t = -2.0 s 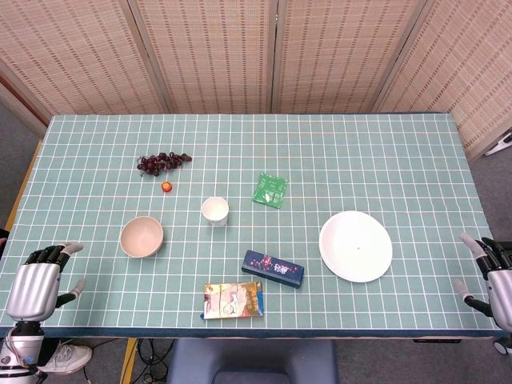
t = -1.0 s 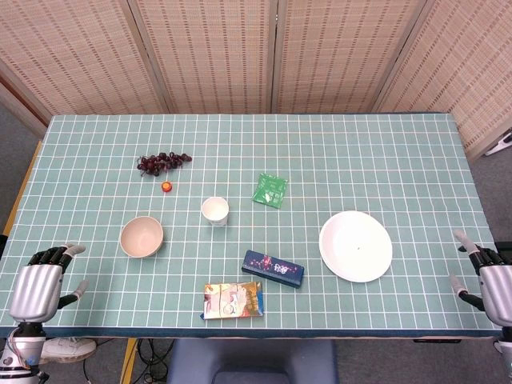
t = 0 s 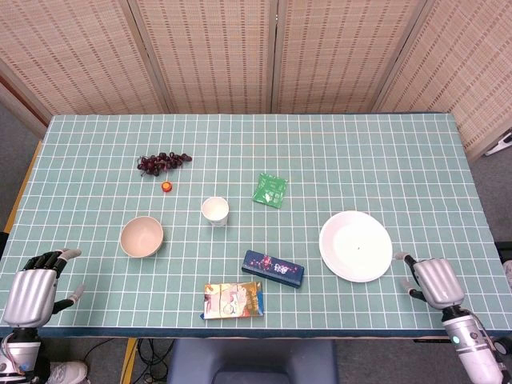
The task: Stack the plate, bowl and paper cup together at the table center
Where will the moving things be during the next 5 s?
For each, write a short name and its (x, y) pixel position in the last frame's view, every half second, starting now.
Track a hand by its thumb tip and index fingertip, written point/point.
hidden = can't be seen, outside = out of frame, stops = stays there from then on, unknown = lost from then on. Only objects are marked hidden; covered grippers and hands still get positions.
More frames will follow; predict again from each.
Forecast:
white plate: (355, 246) (355, 246) (355, 246) (354, 245) (345, 230) (332, 217) (315, 212) (279, 214) (275, 218) (277, 224) (277, 224)
left robot hand: (83, 286)/(80, 252) (82, 286)/(78, 253) (82, 286)/(78, 252) (81, 284)/(77, 251) (81, 284)/(77, 250) (79, 284)/(75, 250) (78, 283)/(73, 250) (74, 284)/(69, 250) (70, 286)/(65, 252) (73, 286)/(68, 252) (77, 282)/(74, 247)
right robot hand: (403, 282)/(395, 256) (390, 282)/(382, 257) (384, 278)/(376, 254) (378, 275)/(370, 251) (370, 255)/(362, 238) (355, 239)/(350, 227) (337, 226)/(333, 214) (301, 223)/(294, 212) (301, 235)/(291, 222) (305, 247)/(282, 218) (333, 242)/(311, 199)

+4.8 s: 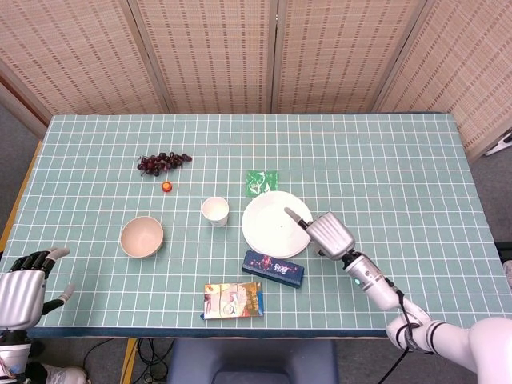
pink bowl: (142, 237) (142, 237) (142, 237) (142, 237) (142, 237) (142, 237) (140, 234) (142, 233) (176, 240) (217, 244) (249, 241)
left robot hand: (73, 286)/(69, 251) (82, 276)/(81, 241) (102, 270)/(108, 237) (119, 268)/(128, 237) (128, 265)/(137, 239) (134, 260)/(138, 242) (138, 255)/(139, 246) (140, 255)/(140, 249) (169, 263)/(170, 257) (205, 267)/(208, 261) (236, 263)/(240, 256)
right robot hand: (314, 248)/(286, 210) (362, 232)/(350, 182) (409, 227)/(411, 168) (422, 230)/(428, 172) (424, 233)/(431, 174) (426, 234)/(436, 176) (427, 235)/(440, 176) (428, 234)/(442, 175) (434, 227)/(451, 166) (441, 221)/(462, 159) (446, 218)/(469, 155)

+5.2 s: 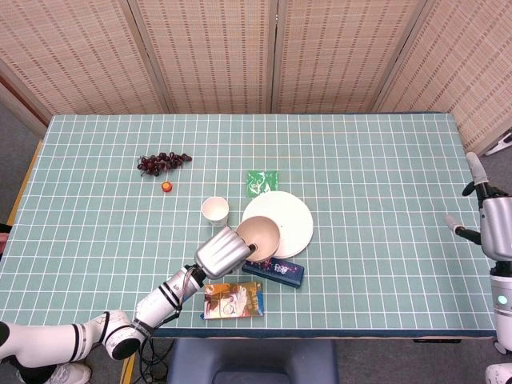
pink bowl: (258, 238) (266, 234) (274, 229) (273, 225) (271, 228) stops
left robot hand: (246, 260)/(250, 252) (258, 254)/(263, 246) (268, 248)/(273, 241) (272, 247)/(279, 235) (271, 249)/(283, 228) (249, 247)/(266, 216) (195, 233)/(207, 197) (133, 227)/(135, 190) (94, 243)/(91, 205) (104, 249)/(105, 210) (153, 236)/(165, 194)
right robot hand: (447, 217)/(470, 154) (448, 217)/(472, 155) (449, 218)/(474, 155) (451, 218)/(477, 156) (451, 219)/(478, 156) (453, 220)/(480, 157) (445, 226)/(467, 163) (426, 235)/(433, 174) (394, 242)/(386, 189) (397, 241)/(390, 186) (417, 243)/(417, 188)

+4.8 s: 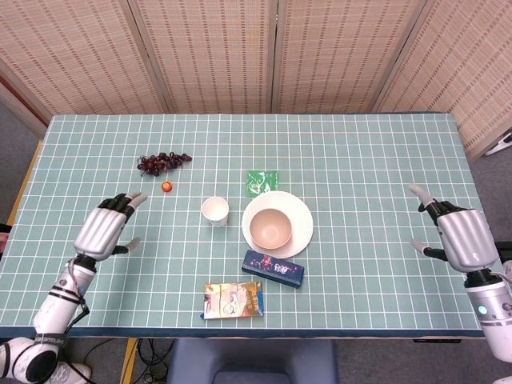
white paper cup: (215, 211) (215, 211) (215, 211) (215, 211) (217, 213) (220, 214) (248, 222) (263, 225) (269, 226) stops
left robot hand: (138, 239)/(146, 197) (175, 232)/(193, 189) (201, 229)/(221, 189) (210, 228)/(226, 195) (214, 226)/(227, 199) (218, 226)/(230, 200) (244, 234)/(258, 205) (258, 235)/(272, 207) (264, 238)/(279, 210) (266, 240)/(283, 206) (229, 229)/(243, 190)
right robot hand: (413, 242)/(411, 186) (423, 245)/(425, 190) (430, 246)/(434, 190) (435, 246)/(440, 190) (437, 246)/(442, 189) (437, 246)/(442, 188) (438, 246)/(444, 188) (440, 246)/(447, 188) (442, 246)/(450, 187) (444, 246)/(454, 187) (447, 246)/(458, 188)

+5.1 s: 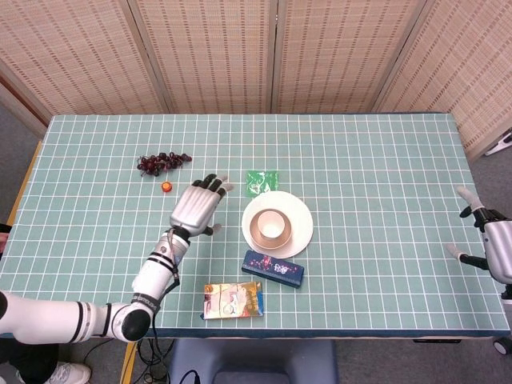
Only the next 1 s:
left robot hand: (219, 226)/(233, 186) (144, 229)/(148, 186) (102, 252)/(98, 209)
right robot hand: (448, 246)/(458, 189) (444, 254)/(450, 198) (441, 261)/(446, 206)

